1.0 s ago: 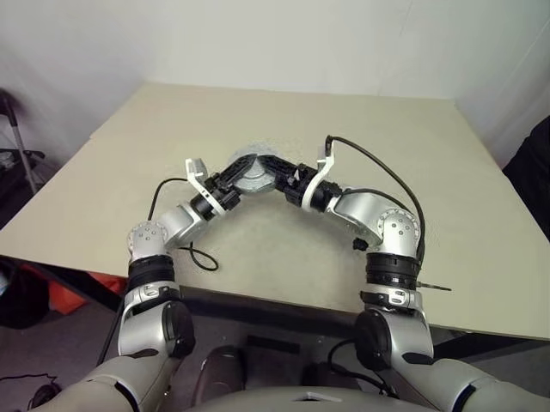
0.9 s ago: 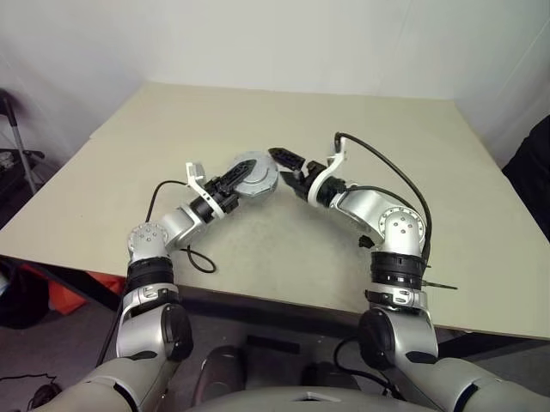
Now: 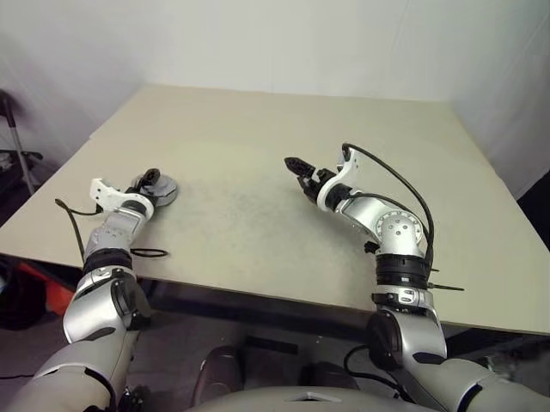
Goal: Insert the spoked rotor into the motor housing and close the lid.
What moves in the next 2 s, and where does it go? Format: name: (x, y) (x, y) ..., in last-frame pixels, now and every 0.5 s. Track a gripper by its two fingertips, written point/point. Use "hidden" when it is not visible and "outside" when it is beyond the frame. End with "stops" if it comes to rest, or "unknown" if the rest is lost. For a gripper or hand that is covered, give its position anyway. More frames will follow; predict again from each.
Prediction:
left gripper: (157, 170)/(157, 188) (195, 164)/(180, 163) (245, 184)/(223, 165) (262, 221)/(246, 195) (264, 218)/(247, 192)
right gripper: (284, 159)/(297, 178) (300, 177)/(320, 176) (317, 195)/(340, 177) (323, 205)/(343, 184) (324, 203)/(345, 182)

